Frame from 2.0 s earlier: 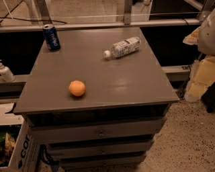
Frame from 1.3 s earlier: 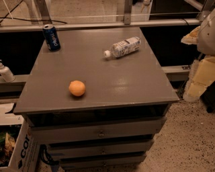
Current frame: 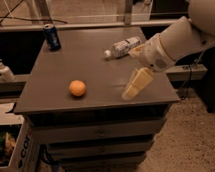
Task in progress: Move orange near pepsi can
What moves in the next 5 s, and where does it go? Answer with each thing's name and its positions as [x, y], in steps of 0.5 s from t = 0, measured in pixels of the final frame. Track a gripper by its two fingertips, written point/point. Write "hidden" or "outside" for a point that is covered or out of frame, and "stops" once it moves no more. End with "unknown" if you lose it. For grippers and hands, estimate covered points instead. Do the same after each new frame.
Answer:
orange: [77, 88] [77, 88] [77, 88] [77, 88] [77, 88] [77, 88] [77, 88] [77, 88] [77, 88] [76, 89] [79, 80]
white gripper with yellow fingers: [126, 97]/[129, 53] [111, 103]/[119, 61] [106, 105]/[115, 64] [98, 106]/[108, 64] [88, 106]/[97, 65] [82, 108]/[90, 67] [78, 109]/[86, 69] [75, 107]/[83, 72] [68, 103]/[74, 82] [67, 99]/[72, 83] [71, 87]/[75, 74]

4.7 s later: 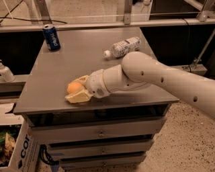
orange: [75, 89] [81, 75] [86, 60] [87, 55] [87, 55] [85, 48] [80, 45] [75, 43] [70, 42] [64, 42] [63, 43]
white gripper with yellow fingers: [67, 98]/[72, 84] [73, 82]/[77, 70] [79, 67]/[82, 55] [79, 61]/[83, 50] [79, 61]/[83, 50] [77, 54]/[81, 44] [74, 51]/[77, 41] [69, 49]/[72, 39] [64, 47]/[68, 39] [58, 47]/[62, 39] [57, 48]/[61, 39]

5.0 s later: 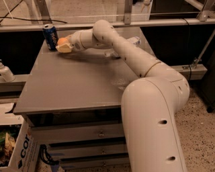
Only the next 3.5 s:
orange: [63, 43] [62, 44] [62, 46] [61, 48] stops
white gripper with yellow fingers: [57, 48]/[61, 39] [56, 48]/[60, 40] [54, 54]/[64, 37] [52, 59]/[68, 35] [55, 60]/[71, 36] [62, 60]/[78, 36] [67, 58]/[83, 32] [72, 58]/[88, 30]

